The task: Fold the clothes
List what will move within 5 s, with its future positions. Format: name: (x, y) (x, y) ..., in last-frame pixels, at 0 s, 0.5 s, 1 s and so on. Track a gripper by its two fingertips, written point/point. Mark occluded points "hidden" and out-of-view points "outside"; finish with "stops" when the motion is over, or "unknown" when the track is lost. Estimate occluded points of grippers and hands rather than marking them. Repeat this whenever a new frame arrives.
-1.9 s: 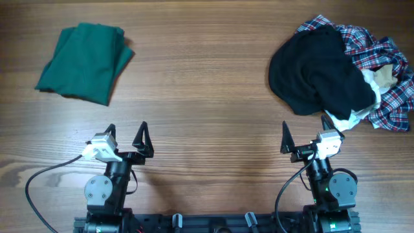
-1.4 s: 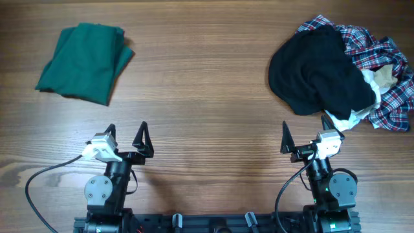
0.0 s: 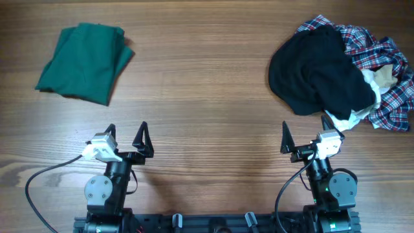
plaid garment with navy trim: (373, 70) (373, 70) (373, 70) (373, 70) (373, 70) (374, 69) (377, 60) (350, 73) (325, 87) stops
robot's left gripper: (114, 125)/(143, 122) (114, 125)/(143, 122) (115, 124)/(144, 123) (143, 99)/(168, 97) (176, 85)/(205, 85) (196, 95)/(225, 101) (196, 91)/(226, 97) (188, 79)/(217, 80) (177, 79)/(205, 76) (181, 77)/(210, 76) (164, 75)/(193, 69)
robot's right gripper: (285, 122)/(320, 116) (285, 122)/(320, 116) (283, 123)/(318, 116) (270, 88)/(298, 83) (344, 38)/(365, 56) (398, 87)/(404, 114) outside outside outside (334, 43)/(346, 49) (273, 97)/(285, 97)

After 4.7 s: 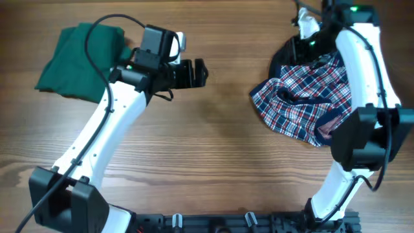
plaid garment with navy trim: (325, 87) (325, 87) (327, 78) (303, 92) (268, 98) (267, 102) (260, 98) (257, 93) (249, 101) (245, 106) (244, 105)
black garment: (319, 74) (319, 74) (319, 74) (309, 78) (303, 91) (298, 92) (295, 92) stops
robot's left gripper: (177, 76)/(207, 74) (166, 80)/(194, 74) (185, 72)/(210, 71) (187, 62)/(210, 63) (168, 60)/(190, 56) (134, 48)/(157, 42) (124, 57)/(147, 48) (91, 64)/(116, 53) (100, 73)/(125, 62) (160, 81)/(187, 81) (177, 92)/(205, 95)
robot's right gripper: (280, 62)/(292, 62) (282, 100)/(282, 100) (292, 53)/(292, 53) (275, 73)/(276, 73) (234, 57)/(235, 57) (231, 71)/(231, 71) (176, 84)/(177, 84) (146, 59)/(147, 58) (126, 65)/(161, 43) (287, 48)/(325, 56) (286, 67)/(315, 75)

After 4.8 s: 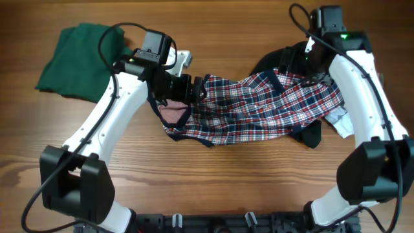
plaid garment with navy trim: (245, 106) (242, 104) (219, 95) (206, 95) (207, 100) (207, 100) (207, 100) (207, 99) (207, 99) (207, 99) (191, 85)
black garment: (293, 93) (293, 93) (286, 93) (282, 91) (294, 90) (316, 90) (338, 90) (343, 91) stops
white, beige and pale blue clothes bundle: (360, 104) (360, 104) (360, 104) (360, 104) hidden hidden hidden (393, 118) stops
robot's left gripper: (178, 92)/(205, 95) (177, 92)/(204, 95) (159, 86)/(188, 86) (155, 85)/(183, 85) (154, 86)/(183, 85) (154, 87)/(183, 86) (154, 87)/(183, 86) (153, 104)/(182, 100) (158, 119)/(172, 111) (162, 122)/(167, 118) (144, 63)/(144, 62)
robot's right gripper: (282, 68)/(314, 76) (303, 70)/(304, 71) (236, 21)/(236, 21) (219, 35)/(255, 26) (241, 72)/(268, 72) (299, 76)/(325, 87) (313, 61)/(339, 72) (260, 59)/(289, 56) stops

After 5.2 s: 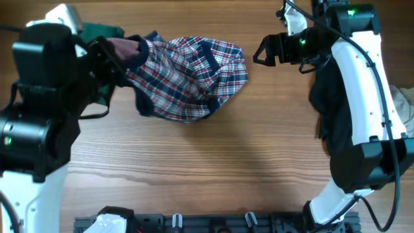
plaid garment with navy trim: (181, 76) (181, 77) (180, 81) (173, 93) (170, 95) (170, 95) (172, 90) (175, 82) (167, 93) (108, 86) (105, 83)
robot's left gripper: (111, 46)/(111, 46) (107, 41)/(107, 41) (109, 48)/(109, 48) (105, 87)/(140, 68) (147, 145)/(176, 132) (151, 141)/(163, 122) (141, 149)/(149, 131) (144, 102)/(144, 102) (118, 74)/(118, 73) (66, 7)/(66, 7) outside
robot's right gripper: (255, 59)/(280, 57) (267, 81)/(295, 75) (232, 83)/(251, 88) (217, 100)/(239, 102) (223, 100)/(244, 99) (225, 104)/(245, 101) (225, 107)/(246, 103) (225, 108)/(246, 104) (218, 105)/(237, 99) (197, 119)/(214, 114) (172, 134)/(188, 119)

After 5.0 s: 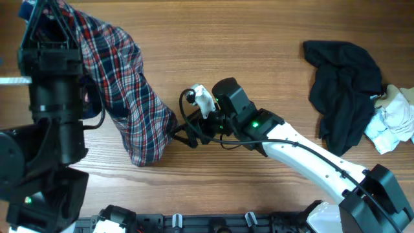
plaid garment with navy trim: (105, 83) (95, 91) (90, 93) (95, 93) (127, 96) (175, 101) (223, 107) (254, 107) (254, 107) (256, 107) (234, 95)
robot's left gripper: outside (7, 3)/(7, 3) (21, 7)/(21, 7) (19, 9)/(19, 9) (46, 27)/(46, 27) (71, 66)/(71, 66) (89, 94)/(93, 92) (122, 104)/(127, 103) (154, 133)/(175, 127) (168, 130)/(172, 129) (145, 65)/(145, 65)
robot's right gripper: (172, 134)/(188, 119) (165, 130)/(174, 118) (160, 133)/(169, 119) (152, 150)/(154, 138) (203, 100)/(203, 100) (274, 63)/(274, 63) (286, 69)/(286, 69) (291, 69)/(292, 69) stops

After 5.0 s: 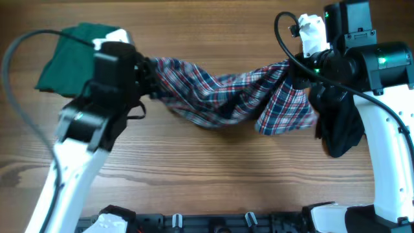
plaid garment with navy trim: (234, 95) (196, 106) (192, 107) (192, 108) (193, 108) (195, 106) (192, 100) (194, 100) (201, 107) (209, 114) (212, 116)
robot's left gripper: (145, 65)/(145, 65) (111, 61)/(111, 61) (111, 59)/(111, 59) (120, 57)/(120, 57) (120, 58)/(120, 58) (120, 60)/(120, 60) (92, 60)/(92, 60) (42, 84)/(42, 84) (74, 107)/(74, 107) (101, 86)/(111, 78) (107, 89)/(125, 76)
robot's right gripper: (291, 69)/(291, 69) (267, 73)/(301, 65) (253, 127)/(279, 138) (247, 131)/(269, 129) (248, 136)/(267, 129) (261, 135)/(262, 135) (311, 90)/(312, 90) (332, 91)/(333, 91) (326, 128)/(327, 128) (291, 80)/(314, 86) (305, 105)/(336, 120)

